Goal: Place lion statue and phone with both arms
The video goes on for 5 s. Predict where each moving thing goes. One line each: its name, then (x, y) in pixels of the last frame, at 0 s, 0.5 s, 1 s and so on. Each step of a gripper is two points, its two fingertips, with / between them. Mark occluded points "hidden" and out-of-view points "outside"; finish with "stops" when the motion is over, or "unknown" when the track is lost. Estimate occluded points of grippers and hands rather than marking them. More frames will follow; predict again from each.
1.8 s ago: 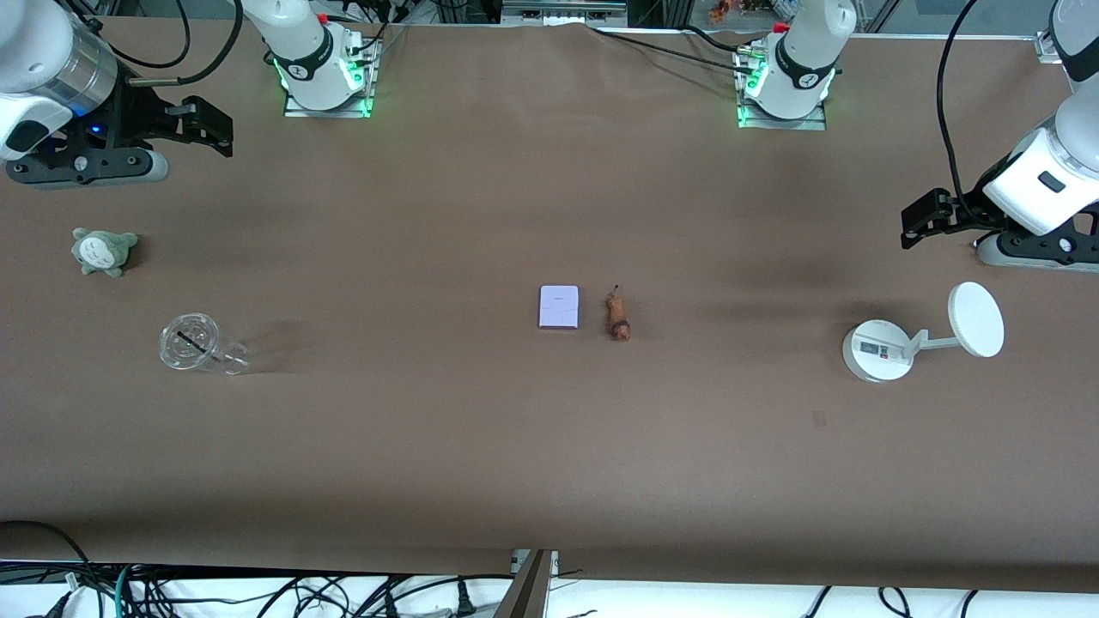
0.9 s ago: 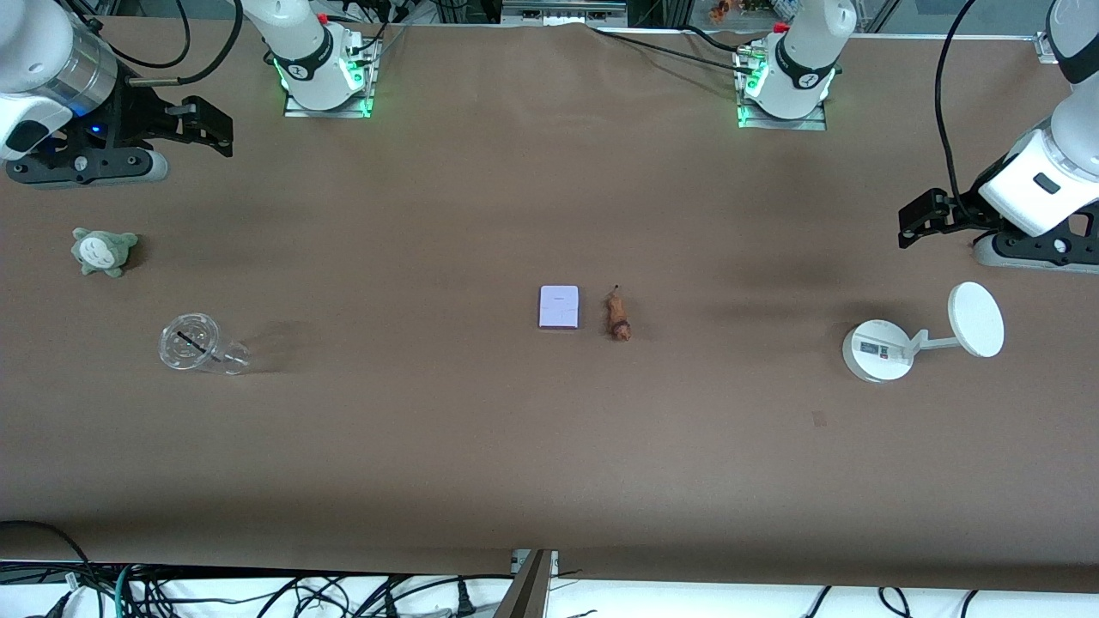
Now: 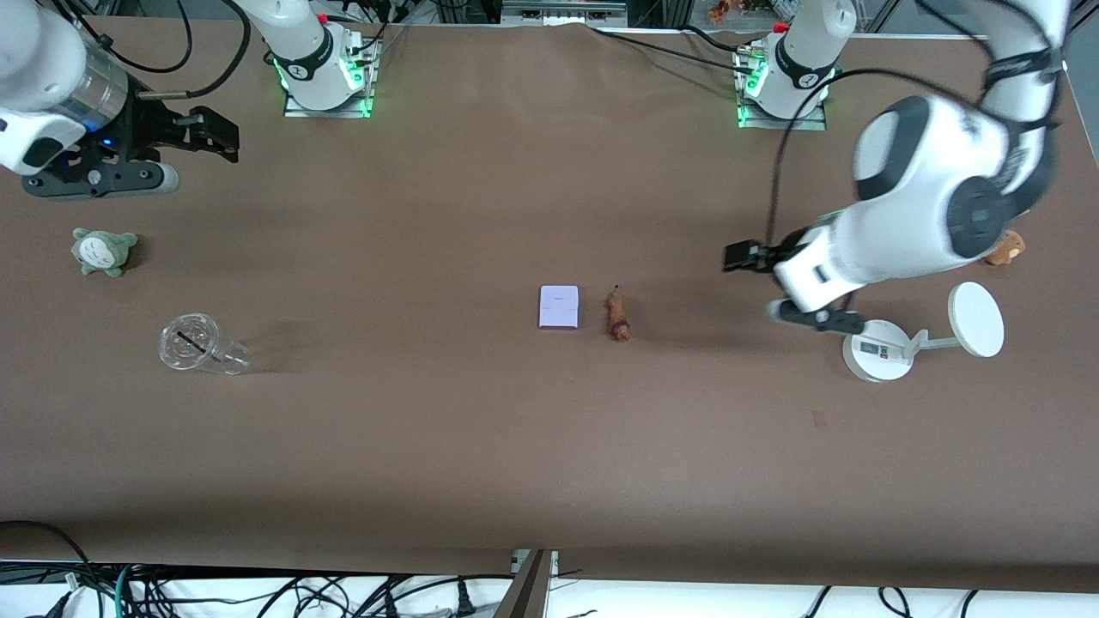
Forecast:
brown lion statue: (618, 316) (618, 316) hidden hidden hidden hidden hidden (800, 352) stops
robot's left gripper: (727, 265)/(778, 276) (621, 283)/(671, 289) (599, 308)/(645, 312) (600, 317)/(633, 320) (616, 319)/(633, 320) (732, 335)/(751, 337) (785, 352)/(803, 355) (792, 355)/(809, 358) (781, 352)/(824, 360) (819, 340)/(873, 348) (872, 314)/(939, 321)
robot's right gripper: (162, 161)/(233, 157) (168, 166)/(237, 161) (167, 166)/(237, 162) (167, 165)/(237, 161) (175, 163)/(244, 159) (257, 172)/(324, 169) (392, 229)/(449, 229) (473, 275)/(523, 275) (514, 291)/(560, 293) (533, 301)/(577, 303) (539, 306)/(581, 307)

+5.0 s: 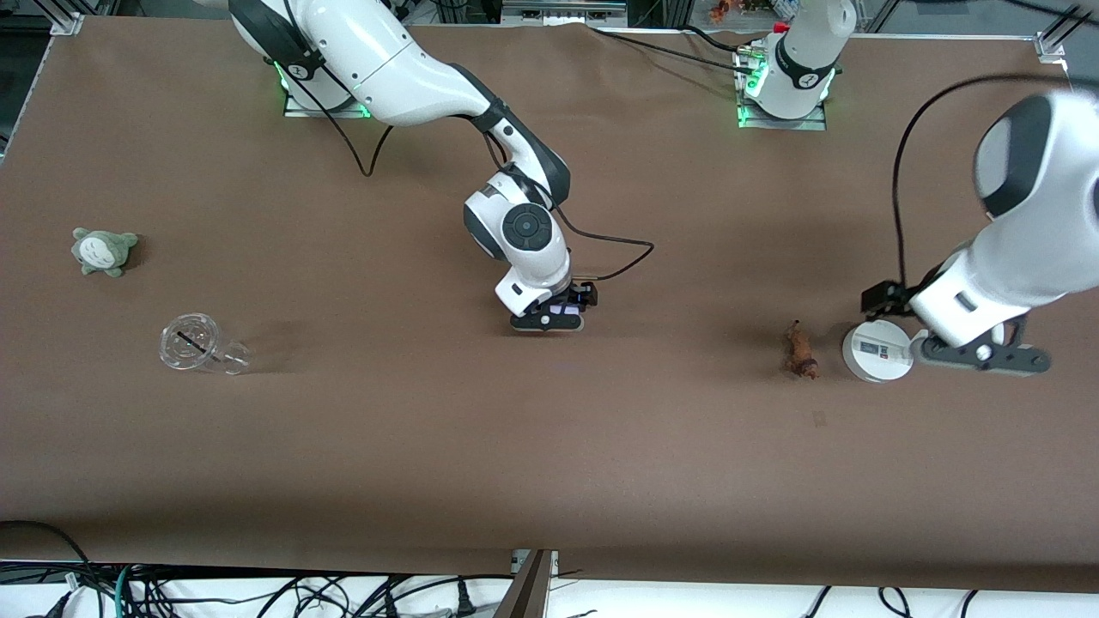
lavender folded phone: (558, 306) (549, 304) (492, 286) (425, 295) (359, 305) (302, 314) (299, 328) (297, 342) (294, 349) stops
robot's left gripper: (872, 313)/(939, 321) (916, 271)/(987, 275) (911, 252)/(978, 253) (907, 236)/(974, 237) (908, 241)/(976, 242) (901, 236)/(969, 239) (899, 232)/(968, 234) (889, 226)/(958, 230) stops
robot's right gripper: (539, 306)/(581, 307) (529, 313)/(567, 314) (456, 271)/(502, 278) (326, 228)/(381, 228) (258, 272)/(309, 269) (274, 314)/(319, 312) (284, 336)/(325, 334) (280, 346)/(320, 345) (272, 350)/(312, 349) (270, 352)/(316, 350) (271, 329)/(319, 326)

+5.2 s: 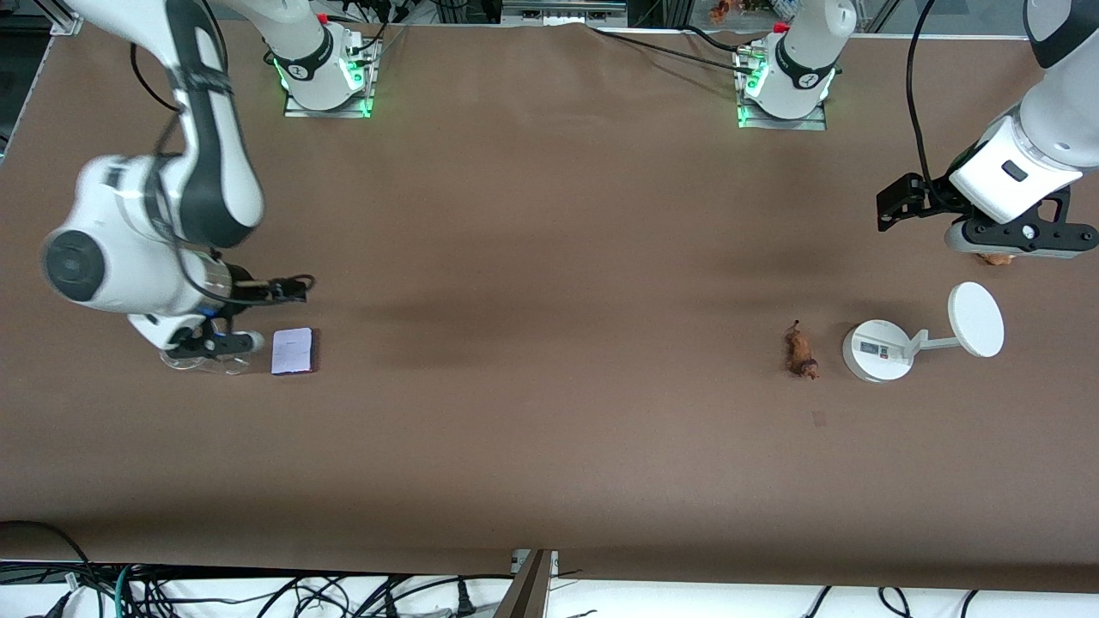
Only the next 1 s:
robot's right gripper: (251, 302)/(301, 298) (187, 232)/(248, 226) (150, 192)/(216, 185)

